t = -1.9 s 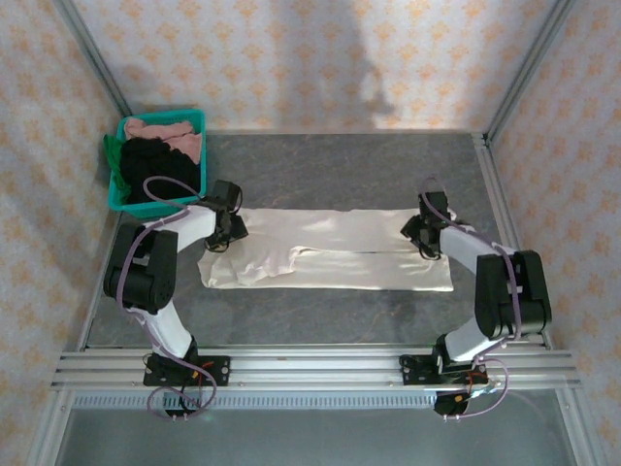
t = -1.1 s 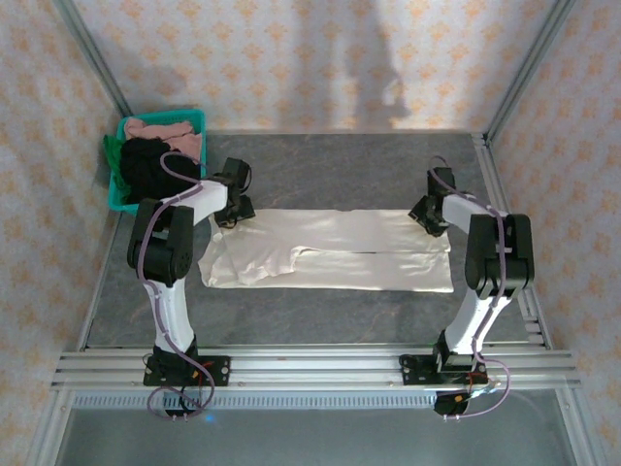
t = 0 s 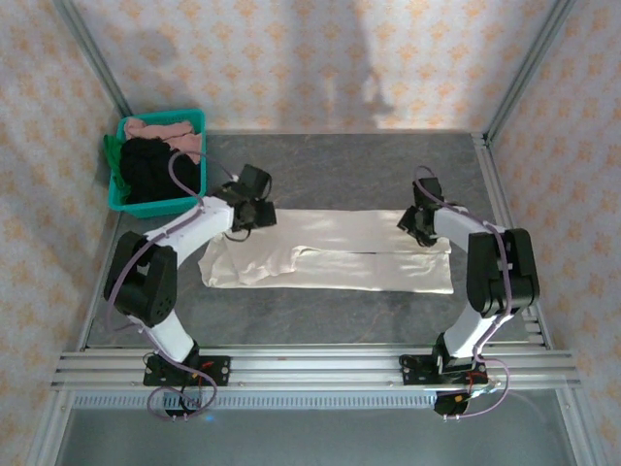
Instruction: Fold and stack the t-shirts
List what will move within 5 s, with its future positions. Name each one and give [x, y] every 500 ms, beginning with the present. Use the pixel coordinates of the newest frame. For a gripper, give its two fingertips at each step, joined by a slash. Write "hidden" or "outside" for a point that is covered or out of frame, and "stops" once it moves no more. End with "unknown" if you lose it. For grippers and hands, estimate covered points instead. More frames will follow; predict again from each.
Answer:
cream t-shirt: [327, 250] [331, 241] [344, 241] [357, 242] [348, 242] [340, 242] [331, 242] [320, 240] [310, 238] stops
robot's left gripper: [244, 221]/[266, 217] [261, 221]/[282, 217] [285, 180]/[305, 176] [307, 171]/[326, 166] [312, 167]/[337, 158] [287, 160]/[319, 153] [302, 183]/[325, 178] [305, 175]/[333, 170] [283, 173]/[314, 169] [245, 291]/[273, 292] [247, 322]/[262, 322]
robot's right gripper: [407, 225]/[423, 235] [408, 233]/[423, 241] [389, 251]/[409, 257] [367, 265]/[385, 267] [315, 272]/[333, 274] [344, 273]/[361, 275] [318, 263]/[333, 266] [309, 272]/[331, 276] [341, 307]/[362, 310] [335, 324]/[355, 324] [334, 329]/[351, 329]

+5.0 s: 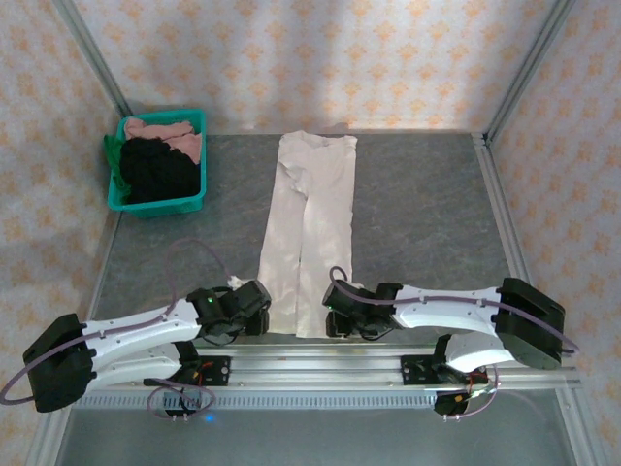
cream t-shirt: [310, 238] [311, 222] [311, 204] [312, 196] [312, 194] [313, 194] [313, 193] [311, 197] stops
robot's left gripper: [247, 322]/[263, 322] [265, 310]/[265, 310] [275, 229]/[275, 229] [277, 195]/[277, 195] [277, 191]/[277, 191] [269, 190]/[283, 187] [267, 206]/[285, 204] [267, 241]/[283, 237] [274, 214]/[293, 209] [271, 198]/[290, 193] [248, 234]/[274, 228]
robot's right gripper: [334, 329]/[351, 329] [331, 316]/[333, 316] [346, 237]/[346, 237] [346, 201]/[346, 201] [346, 197]/[346, 197] [351, 183]/[360, 186] [324, 236]/[332, 236] [343, 256]/[350, 257] [335, 232]/[343, 233] [340, 248]/[347, 249] [344, 259]/[360, 262]

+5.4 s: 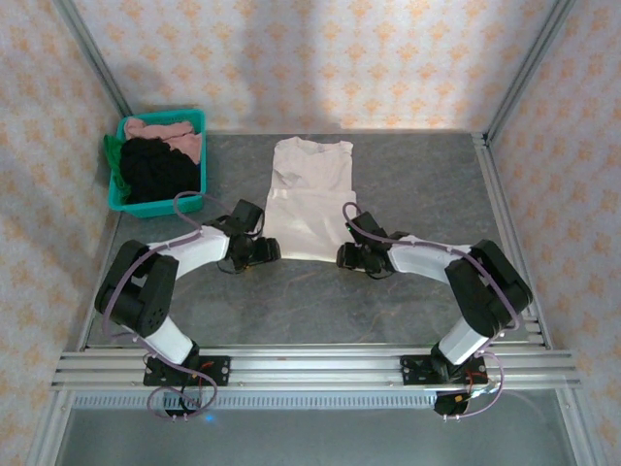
cream t-shirt: [309, 201] [309, 201] [310, 198] [310, 203] [310, 208] [310, 214] [309, 211] [309, 206] [311, 207] [315, 208] [318, 209]
robot's left gripper: [254, 261]/[276, 256] [255, 260]/[268, 257] [272, 242]/[280, 240] [272, 241]/[273, 240] [268, 249]/[268, 249] [264, 215]/[264, 215] [263, 180]/[263, 180] [260, 166]/[276, 161] [277, 209]/[286, 207] [274, 215]/[286, 213] [275, 243]/[282, 242]
robot's right gripper: [342, 260]/[356, 262] [347, 260]/[355, 261] [341, 250]/[341, 250] [344, 243]/[344, 243] [356, 249]/[356, 249] [355, 212]/[355, 212] [352, 184]/[352, 184] [346, 172]/[356, 175] [329, 187]/[339, 190] [337, 201]/[351, 204] [332, 234]/[345, 236]

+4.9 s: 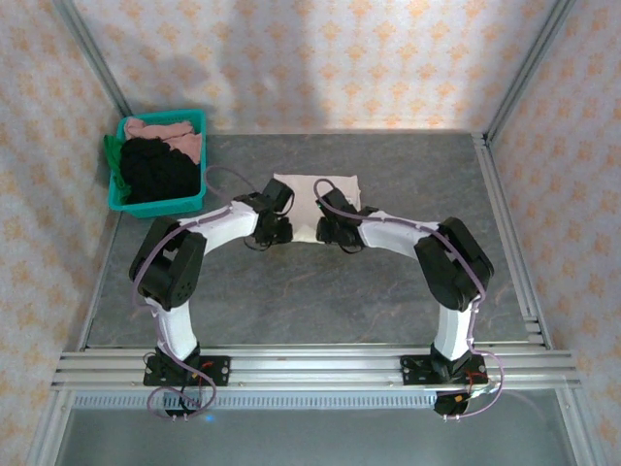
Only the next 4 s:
cream t-shirt: [316, 209] [322, 209] [327, 210] [396, 186] [429, 169] [439, 167] stops
robot's left gripper: [278, 238]/[285, 237] [264, 228]/[282, 224] [221, 230]/[255, 219] [216, 229]/[250, 218] [214, 227]/[248, 217] [205, 221]/[240, 210] [183, 213]/[220, 204] [176, 211]/[212, 204] [171, 227]/[205, 218]
robot's right gripper: [324, 232]/[337, 233] [331, 218]/[353, 220] [322, 217]/[343, 216] [397, 194]/[418, 196] [428, 176]/[448, 180] [435, 174]/[455, 181] [438, 170]/[471, 184] [432, 211]/[464, 223] [425, 218]/[457, 228]

